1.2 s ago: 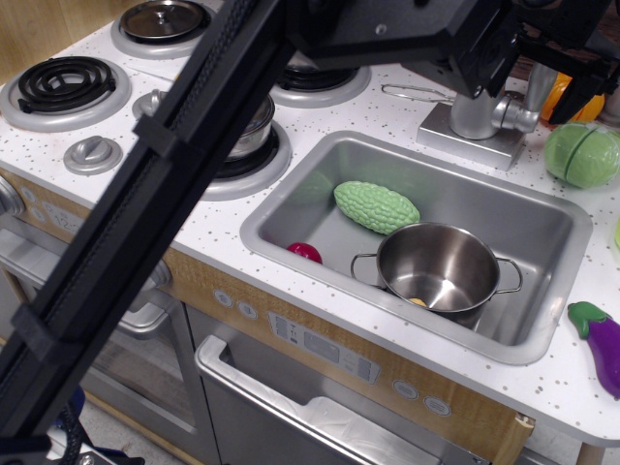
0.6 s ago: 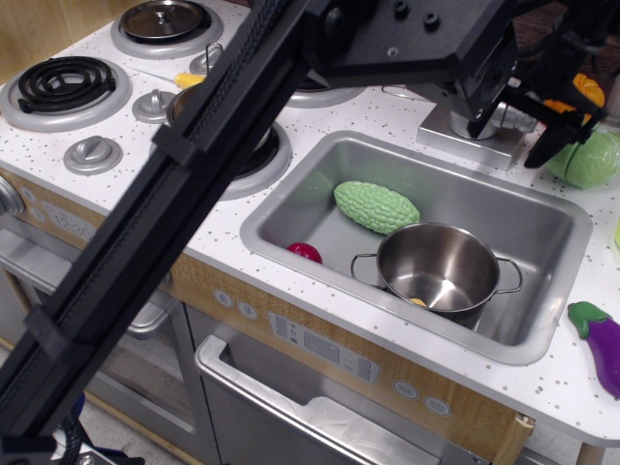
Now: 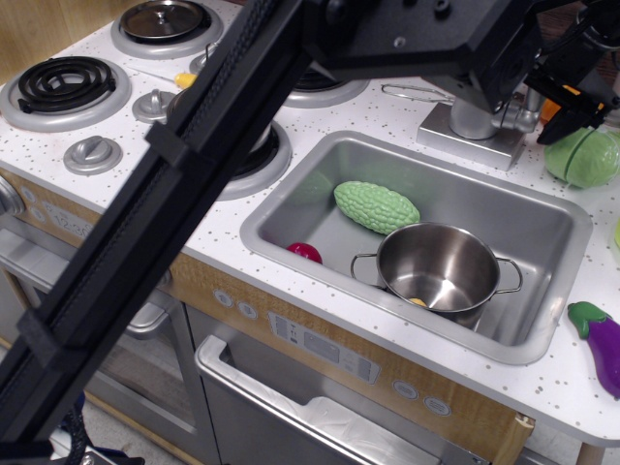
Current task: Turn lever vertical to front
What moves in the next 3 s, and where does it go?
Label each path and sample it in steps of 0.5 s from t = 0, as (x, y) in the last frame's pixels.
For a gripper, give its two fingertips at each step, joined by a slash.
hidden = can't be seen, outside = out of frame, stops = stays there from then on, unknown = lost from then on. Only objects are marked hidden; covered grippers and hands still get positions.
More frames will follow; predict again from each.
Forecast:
black robot gripper: (502, 101)/(541, 143) (514, 74)/(554, 115) (522, 54)/(563, 85) (518, 74)/(557, 94) (512, 96)/(548, 111) (507, 114)/(543, 126) (502, 136)/(536, 146)

